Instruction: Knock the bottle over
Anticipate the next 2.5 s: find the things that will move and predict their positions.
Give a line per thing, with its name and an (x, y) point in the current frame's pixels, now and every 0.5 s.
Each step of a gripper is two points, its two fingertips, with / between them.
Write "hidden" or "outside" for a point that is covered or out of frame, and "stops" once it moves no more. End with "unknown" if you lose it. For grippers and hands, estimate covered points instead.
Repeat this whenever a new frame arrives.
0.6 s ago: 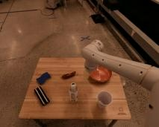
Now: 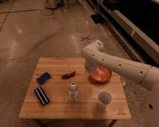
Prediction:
robot's right gripper: (95, 68)/(85, 79) (95, 68)/(85, 79) (95, 68)/(85, 79) (95, 68)/(85, 79) (90, 70)/(81, 82) (85, 74)/(76, 87)

